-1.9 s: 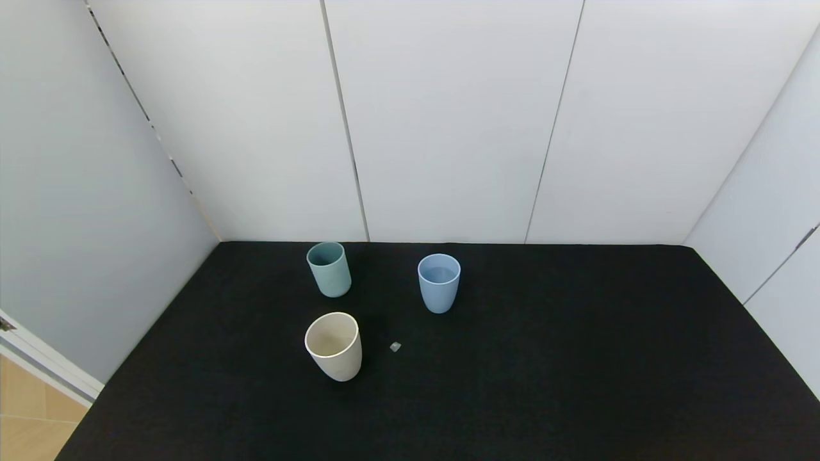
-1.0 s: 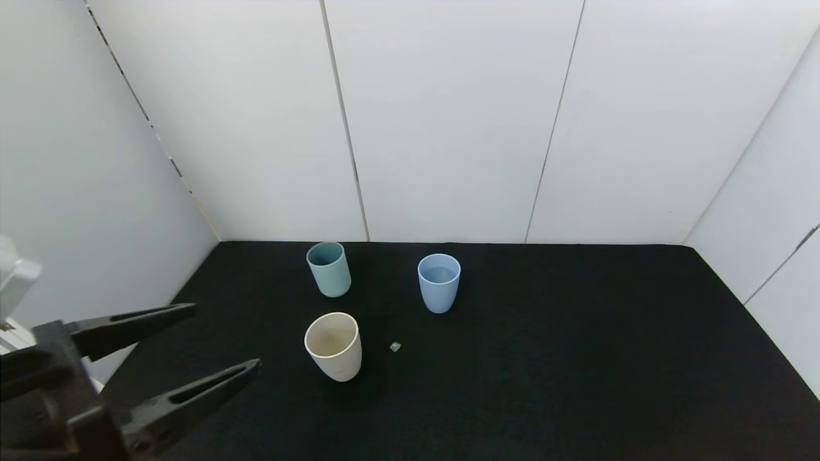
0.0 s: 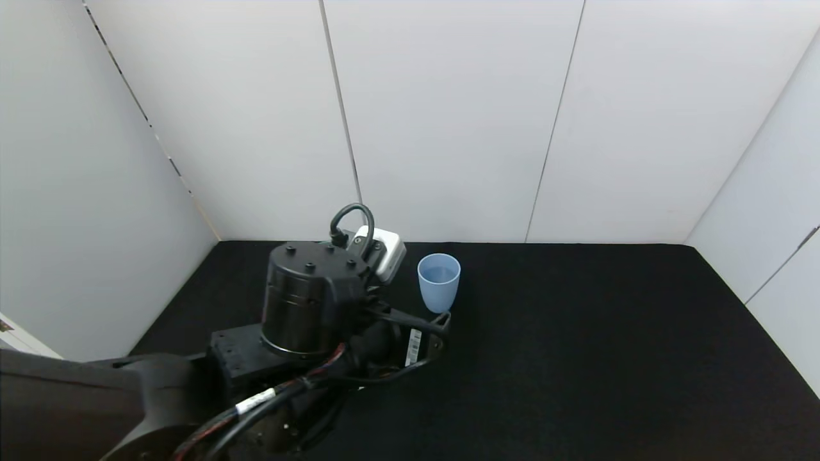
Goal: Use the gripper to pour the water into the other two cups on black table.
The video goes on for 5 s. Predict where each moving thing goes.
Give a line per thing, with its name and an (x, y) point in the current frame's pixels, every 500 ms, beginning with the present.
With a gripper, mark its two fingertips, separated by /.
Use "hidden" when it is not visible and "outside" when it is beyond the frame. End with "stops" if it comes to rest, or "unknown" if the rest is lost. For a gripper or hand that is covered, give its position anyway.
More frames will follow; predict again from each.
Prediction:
light blue cup: (438, 283) (438, 283) (438, 283) hidden hidden hidden hidden hidden hidden (427, 252) (391, 240)
robot's left gripper: (373, 292)/(440, 314) (403, 300)/(465, 314) (408, 304)/(465, 314) (405, 293)/(457, 299) (409, 283)/(458, 287) (409, 275)/(456, 279) (409, 273)/(456, 277) (416, 273)/(451, 276) (418, 271)/(452, 274) (411, 253)/(447, 256) (381, 220)/(422, 222)

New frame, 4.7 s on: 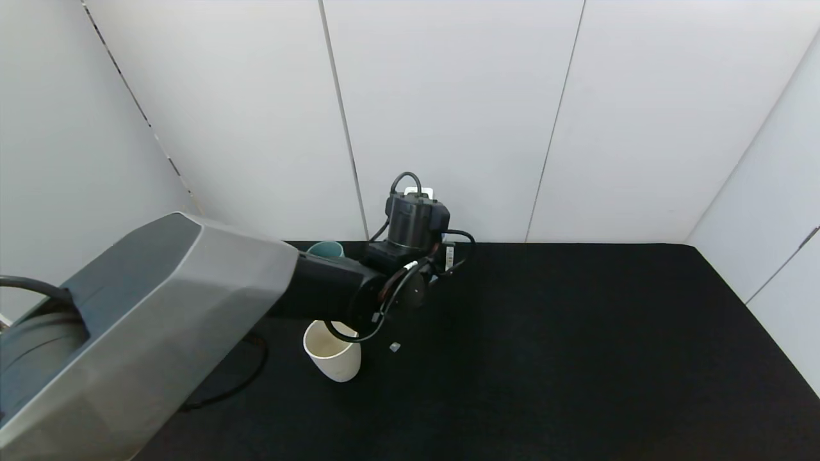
light blue cup: (427, 252) (373, 234) (320, 216) (270, 201) (258, 214) (255, 226) (264, 236) (272, 244) stops
robot's left gripper: (405, 242)/(443, 244) (361, 207)/(403, 210) (307, 185)/(351, 187) (244, 186)/(287, 193) (230, 198)/(270, 206) (238, 215)/(274, 226) (253, 226)/(285, 241) (258, 228)/(288, 245) stops

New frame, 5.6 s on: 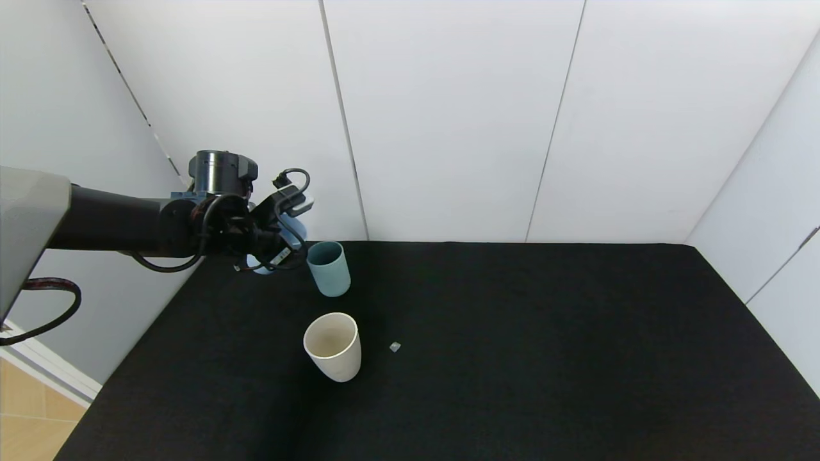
light blue cup: (275, 242) (277, 242) (278, 243) (278, 243) (277, 242) (276, 241) (276, 242) (273, 250) (262, 266) (263, 289) (270, 309)
robot's left gripper: (266, 224)/(291, 251) (268, 222)/(291, 251) (271, 224)/(293, 254) (272, 222)/(292, 254) (270, 220)/(290, 252) (269, 219)/(289, 251) (269, 218)/(289, 249) (269, 231)/(294, 259) (252, 249)/(279, 277) (248, 268)/(279, 297) (262, 293)/(292, 327)

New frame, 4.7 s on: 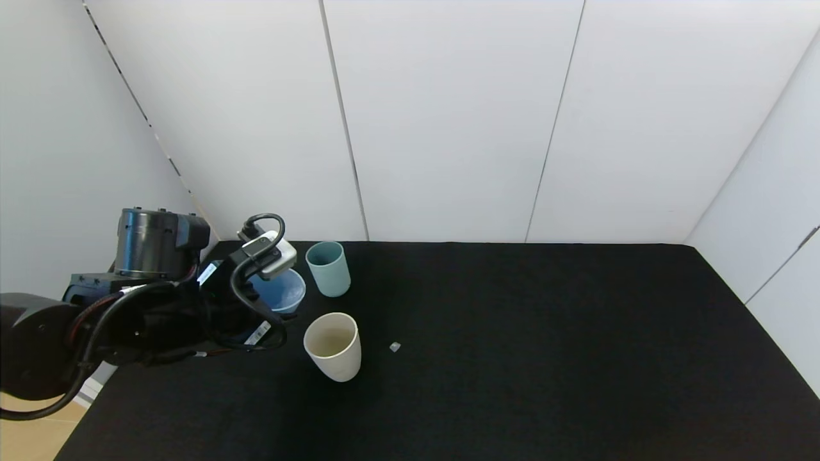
light blue cup: (268, 301) (272, 316) (269, 327) (270, 320) (276, 315) (279, 309) (282, 304) (283, 299) (282, 295) (285, 293) (295, 297)
robot's left gripper: (256, 280)/(288, 312) (263, 299)/(292, 335) (260, 307)/(287, 345) (258, 298)/(281, 338) (267, 289)/(286, 331) (273, 282)/(287, 326) (273, 279)/(283, 323) (276, 271)/(282, 317) (273, 263)/(279, 309) (274, 267)/(281, 313) (286, 279)/(303, 321)

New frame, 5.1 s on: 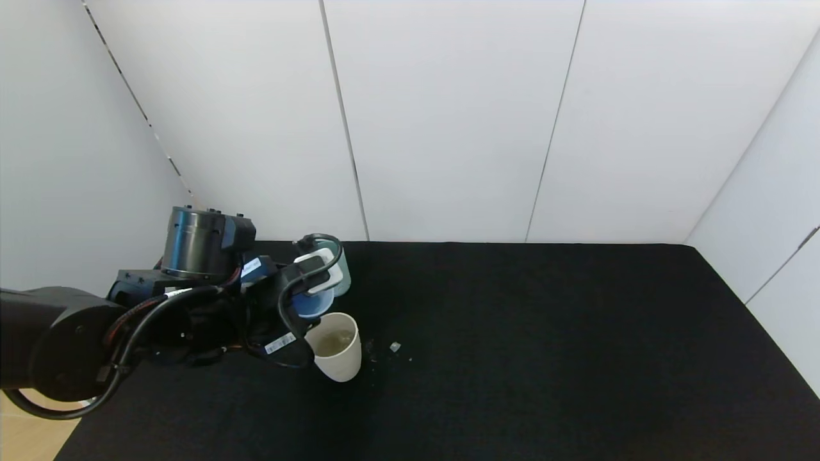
light blue cup: (297, 298) (309, 255) (378, 230) (448, 236) (483, 261) (490, 277) (488, 287) stops
robot's left gripper: (289, 276)/(309, 317) (292, 234)/(320, 272) (356, 212)/(395, 237) (425, 219)/(466, 229) (464, 245)/(502, 253) (470, 259)/(505, 267) (469, 269)/(504, 277) (469, 271)/(504, 279) (467, 272)/(507, 282) (465, 271)/(510, 282) (463, 256)/(512, 268)

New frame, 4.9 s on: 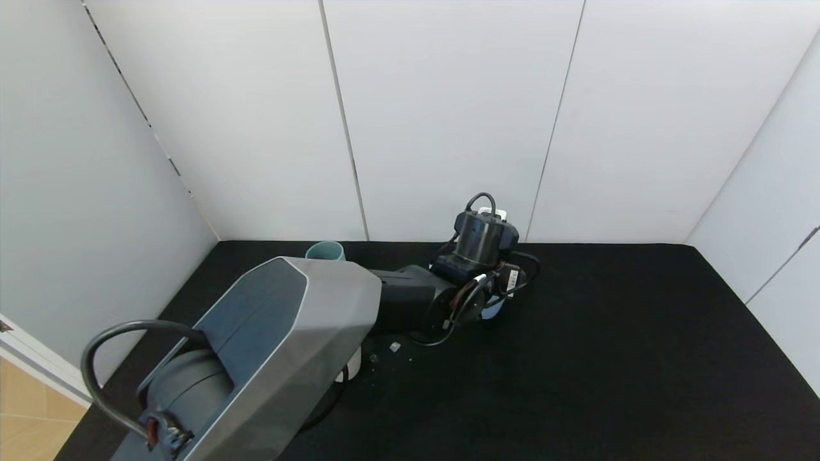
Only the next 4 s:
robot's left gripper: (464, 260)/(512, 271) (450, 224)/(507, 236) (396, 199)/(466, 213) (289, 219)/(374, 236) (137, 258)/(223, 275) (10, 379)/(107, 402) outside outside outside

